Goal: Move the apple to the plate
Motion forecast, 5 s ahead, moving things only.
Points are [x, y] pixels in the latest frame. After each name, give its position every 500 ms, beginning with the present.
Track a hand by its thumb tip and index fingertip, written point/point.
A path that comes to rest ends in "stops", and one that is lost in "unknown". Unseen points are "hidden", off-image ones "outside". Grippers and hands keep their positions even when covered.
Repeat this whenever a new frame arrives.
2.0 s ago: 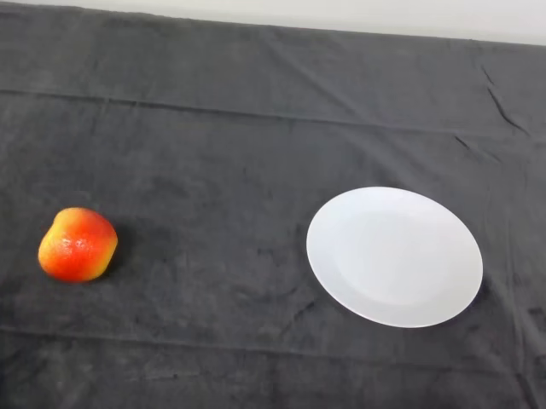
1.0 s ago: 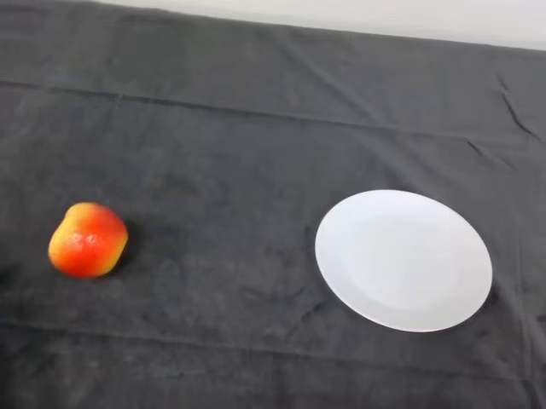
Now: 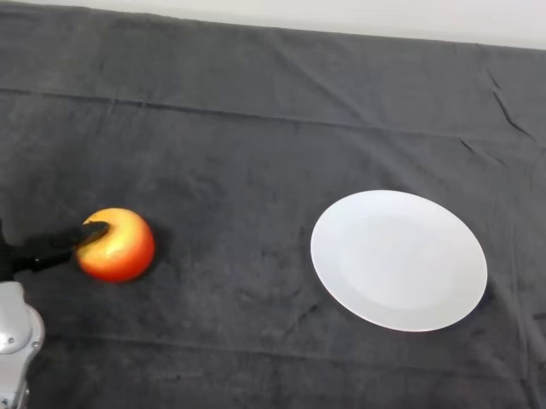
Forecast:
red and yellow apple: [115, 245] [139, 243] [145, 250] [140, 251] [141, 251] [150, 251] [195, 215] [258, 193] [317, 226] [345, 235] [351, 252]
black robot hand: [108, 226]/[0, 102] [144, 228]/[0, 97] [185, 286]/[67, 141] [202, 297]/[96, 141] [192, 282]/[156, 196] [203, 275]/[178, 204] [235, 251]/[225, 169] [299, 229]/[294, 147] [350, 266]/[359, 187] [375, 278]/[392, 200] [380, 296]/[398, 218]

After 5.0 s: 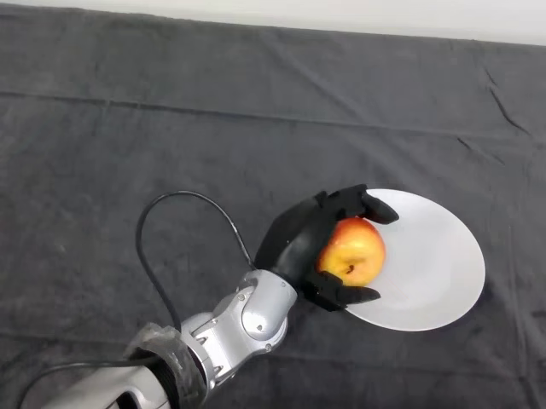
red and yellow apple: [351, 252] [403, 211] [413, 225] [374, 244] [367, 239] [400, 228] [419, 206] [386, 204] [375, 200] stops
black robot hand: [380, 296]/[398, 218] [380, 297]/[375, 119] [323, 234]/[297, 46] [171, 168]/[34, 0] outside outside outside outside outside outside outside

